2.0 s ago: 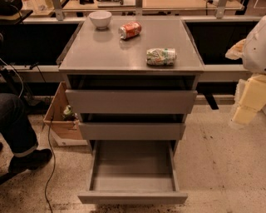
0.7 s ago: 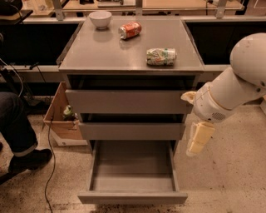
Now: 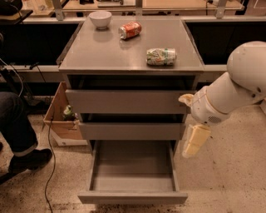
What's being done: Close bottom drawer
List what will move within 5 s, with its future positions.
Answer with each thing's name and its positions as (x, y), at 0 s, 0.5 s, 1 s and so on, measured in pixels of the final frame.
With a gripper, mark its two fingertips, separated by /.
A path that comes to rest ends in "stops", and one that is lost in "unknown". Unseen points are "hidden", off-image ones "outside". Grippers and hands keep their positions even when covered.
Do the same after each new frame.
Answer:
robot gripper: (179, 99)/(185, 156) (164, 109)/(167, 162) (155, 119)/(157, 168) (149, 129)/(152, 174) (143, 138)/(147, 181) (140, 145)/(144, 185) (138, 153)/(141, 192) (138, 155)/(141, 194) (139, 161)/(140, 198) (140, 167)/(139, 200) (138, 173)/(138, 197)

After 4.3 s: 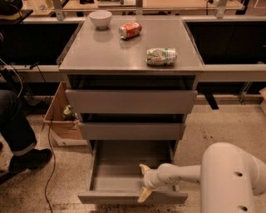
grey bottom drawer: (133, 171) (133, 170) (133, 168) (132, 165) (133, 161) stops
robot gripper: (140, 165)/(139, 201) (139, 171)/(138, 198) (138, 177)/(137, 194) (135, 178)/(134, 188) (133, 172)/(131, 181) (126, 151)/(125, 177) (118, 140)/(119, 171) (118, 142)/(117, 167) (120, 149)/(119, 168) (124, 160)/(123, 171) (127, 171)/(127, 174)

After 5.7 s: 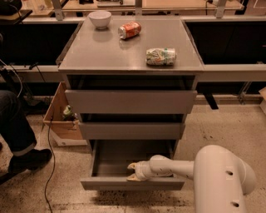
grey bottom drawer: (133, 163) (133, 165) (133, 165) (133, 165) (133, 165) (133, 165) (133, 165) (133, 163) (133, 161) (133, 158) (133, 156)
robot gripper: (128, 167)/(127, 179) (129, 175)/(129, 178) (130, 176)/(130, 178) (132, 180)/(132, 183) (135, 186)/(135, 189) (137, 190)/(137, 193) (138, 192)/(138, 195) (134, 188)/(134, 191) (131, 185)/(131, 187) (125, 178)/(125, 181) (120, 173)/(120, 176)

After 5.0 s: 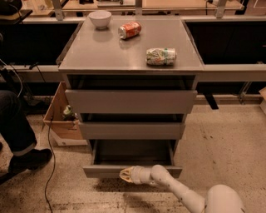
grey bottom drawer: (133, 156) (133, 154) (133, 151) (133, 149) (133, 147) (133, 147) stops
robot gripper: (120, 173)/(120, 176) (116, 169)/(115, 172) (113, 163)/(112, 166) (109, 158)/(109, 160) (106, 154)/(105, 156) (102, 150)/(101, 153) (99, 149)/(98, 151) (99, 149)/(98, 151) (99, 149)/(98, 151) (101, 148)/(100, 150) (106, 148)/(105, 151)

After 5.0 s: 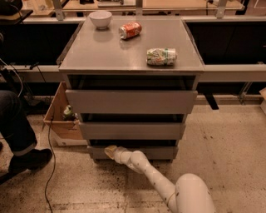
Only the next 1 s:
robot gripper: (106, 148)/(105, 151) (114, 157)/(113, 160) (130, 171)/(130, 174)

